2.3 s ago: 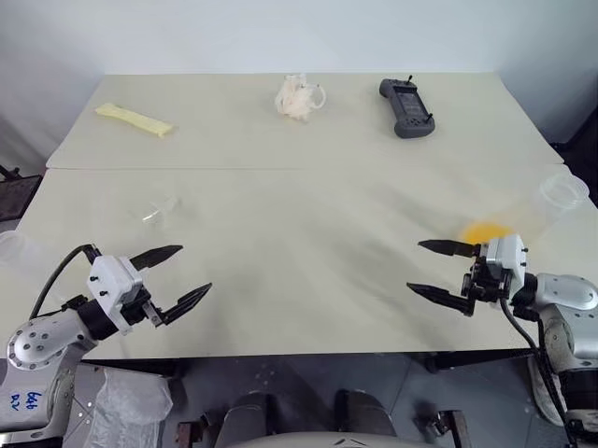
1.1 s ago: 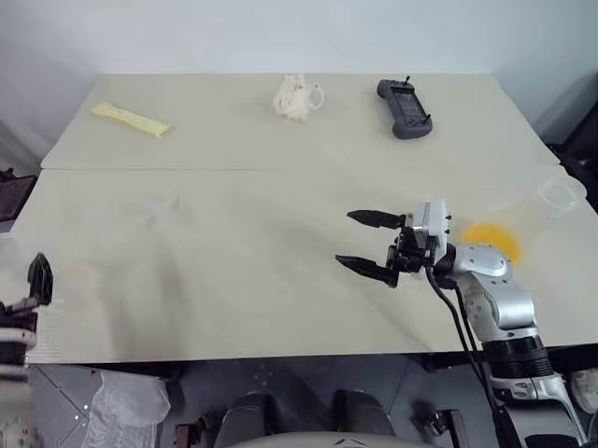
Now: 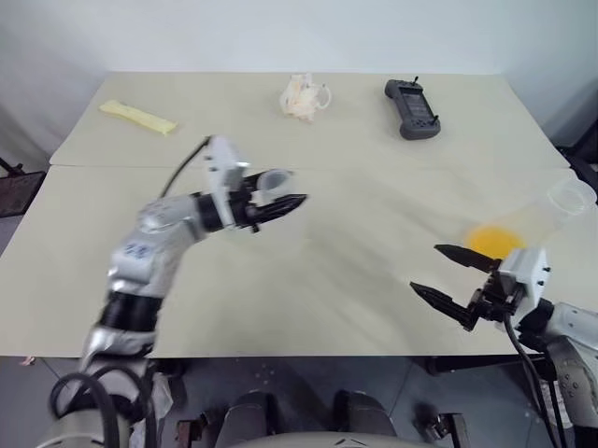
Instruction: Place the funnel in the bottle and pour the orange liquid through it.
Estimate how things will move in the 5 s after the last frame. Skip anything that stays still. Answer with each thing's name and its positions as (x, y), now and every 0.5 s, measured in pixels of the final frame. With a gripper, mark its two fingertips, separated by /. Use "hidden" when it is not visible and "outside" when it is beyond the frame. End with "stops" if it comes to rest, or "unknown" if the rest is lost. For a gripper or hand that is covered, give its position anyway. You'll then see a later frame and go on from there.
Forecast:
small translucent conical flask: (278, 209) (304, 216) (305, 220) (310, 220) (306, 220) (308, 220) (311, 220) (313, 221) (315, 221) (312, 221) (309, 220)
clear plastic funnel: hidden hidden hidden (178, 208) (170, 208) (190, 184) (269, 136) (278, 148) (288, 160) (294, 149) (297, 154)
left gripper: (293, 174)/(307, 196) (286, 166)/(306, 201) (209, 150)/(240, 191) (83, 263)/(131, 270) (146, 222)/(178, 224) (190, 181)/(203, 183) (254, 142)/(258, 147) (264, 151)/(266, 156) (273, 159)/(275, 165) (280, 147)/(281, 154) (281, 153)/(282, 160)
right gripper: (434, 246)/(409, 283) (420, 231)/(394, 269) (392, 216)/(369, 256) (356, 199)/(342, 245) (365, 202)/(349, 249) (391, 208)/(370, 251) (430, 216)/(400, 252) (428, 219)/(397, 253) (426, 222)/(393, 254) (426, 222)/(392, 254) (420, 223)/(388, 255)

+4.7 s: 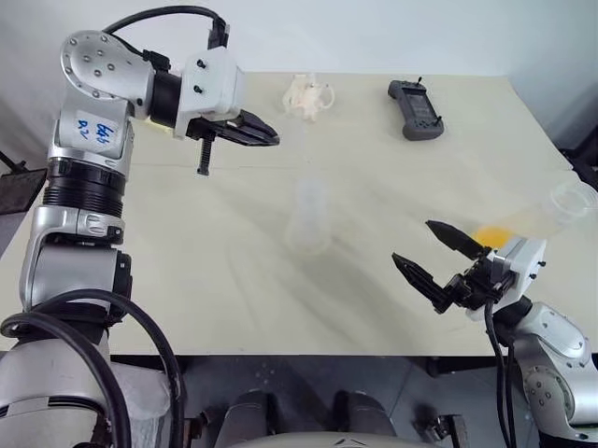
small translucent conical flask: (309, 220) (309, 220) (309, 220) (309, 220) (308, 221) (305, 222) (303, 222) (297, 222) stops
clear plastic funnel: (292, 138) (300, 165) (311, 185) (311, 185) (310, 185) (306, 185) (305, 185) (298, 185) stops
large clear plastic bottle: (532, 226) (532, 226) (532, 226) (532, 226) (529, 225) (524, 221) (508, 207) (439, 165) (367, 145) (354, 120) (351, 105)
left gripper: (278, 136)/(279, 143) (283, 164)/(284, 171) (293, 164)/(289, 198) (252, 155)/(264, 200) (244, 184)/(261, 222) (250, 193)/(269, 231) (248, 193)/(267, 231) (242, 195)/(264, 232) (237, 198)/(261, 233) stops
right gripper: (425, 221)/(392, 253) (417, 224)/(385, 257) (428, 228)/(395, 258) (496, 243)/(453, 264) (577, 248)/(524, 250) (578, 201)/(523, 193) (551, 182)/(497, 173) (456, 130)/(412, 140) (343, 114)/(332, 156) (316, 108)/(323, 162) (309, 100)/(322, 155)

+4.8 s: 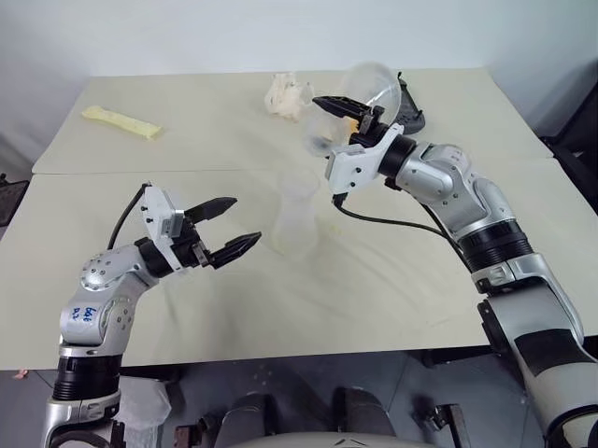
large clear plastic bottle: (353, 106) (349, 104) (346, 100) (344, 96) (343, 93) (342, 93) (341, 90) (341, 87) (340, 89) (340, 87) (342, 83)
left gripper: (237, 199)/(262, 233) (239, 197)/(264, 231) (240, 196)/(265, 229) (242, 195)/(267, 227) (245, 193)/(270, 226) (246, 193)/(271, 225) (248, 190)/(273, 223) (249, 189)/(275, 221) (250, 187)/(275, 219) stops
right gripper: (312, 99)/(323, 155) (303, 102)/(320, 156) (299, 104)/(318, 156) (295, 104)/(316, 156) (292, 105)/(314, 155) stops

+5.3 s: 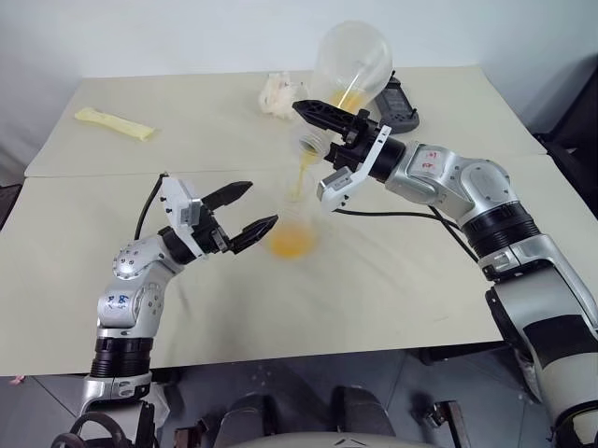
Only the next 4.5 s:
large clear plastic bottle: (344, 81) (342, 77) (338, 79) (338, 74) (339, 72) (354, 81) (426, 126) (463, 191) (469, 191) (469, 191)
left gripper: (252, 183)/(278, 216) (254, 183)/(279, 216) (254, 182)/(279, 214) (253, 182)/(279, 214) (254, 181)/(279, 213) (253, 182)/(278, 214) (247, 190)/(272, 222) (244, 192)/(270, 224) (238, 198)/(262, 230) (224, 207)/(248, 243)
right gripper: (292, 105)/(315, 153) (290, 103)/(313, 151) (286, 108)/(311, 153) (286, 105)/(312, 151) (288, 101)/(313, 149) (317, 90)/(326, 136) (447, 86)/(398, 106) (500, 148)/(453, 155) (509, 114)/(469, 129) (472, 92)/(438, 140)

